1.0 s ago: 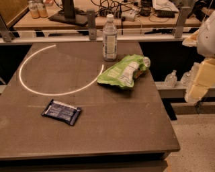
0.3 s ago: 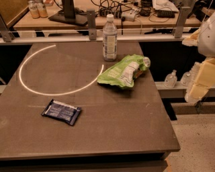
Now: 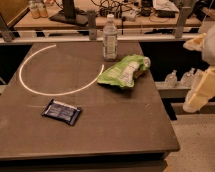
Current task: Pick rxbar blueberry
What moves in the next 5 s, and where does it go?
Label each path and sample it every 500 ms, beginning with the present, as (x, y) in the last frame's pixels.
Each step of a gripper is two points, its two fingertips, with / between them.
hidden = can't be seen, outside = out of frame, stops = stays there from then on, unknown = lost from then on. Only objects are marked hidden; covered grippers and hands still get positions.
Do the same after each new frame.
dark blue RXBAR blueberry bar: (61, 112) (61, 112) (61, 112) (61, 112) (61, 112) (61, 112) (61, 112) (61, 112) (61, 112) (55, 117) (49, 122)
robot gripper: (186, 109)/(184, 46) (168, 132)/(175, 70) (147, 145)/(161, 85) (136, 150)/(153, 85) (111, 159)/(140, 89) (81, 154)/(115, 89) (57, 146)/(91, 89) (47, 146)/(81, 96) (40, 141)/(67, 105) (42, 135)/(61, 109) (44, 129)/(55, 112)

